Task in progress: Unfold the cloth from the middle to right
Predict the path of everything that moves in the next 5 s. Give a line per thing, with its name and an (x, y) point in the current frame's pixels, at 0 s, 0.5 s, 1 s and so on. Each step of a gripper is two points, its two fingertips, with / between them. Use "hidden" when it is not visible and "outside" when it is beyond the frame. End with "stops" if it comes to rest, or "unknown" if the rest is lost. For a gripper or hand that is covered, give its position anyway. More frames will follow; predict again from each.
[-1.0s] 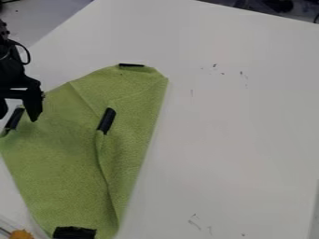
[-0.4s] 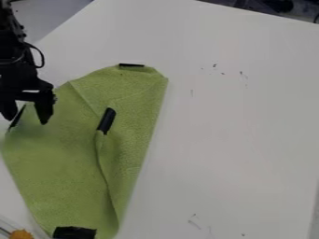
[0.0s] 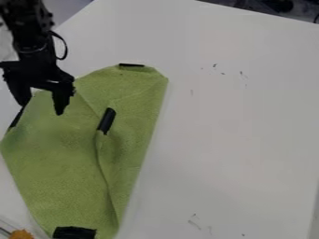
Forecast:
green cloth: (83, 147) (83, 147) (83, 147) (83, 147) (82, 147) (84, 147) (91, 150) (97, 152) (107, 152) (118, 153) (121, 153)
black robot gripper: (23, 106)/(59, 115) (49, 111)/(84, 119) (69, 118)/(101, 127) (85, 122)/(110, 130) (99, 130)/(104, 131) (105, 130)/(109, 132) (126, 131)/(131, 133) (152, 140)/(156, 142) (175, 148)/(180, 149) (189, 148)/(194, 149) (201, 140)/(205, 141)

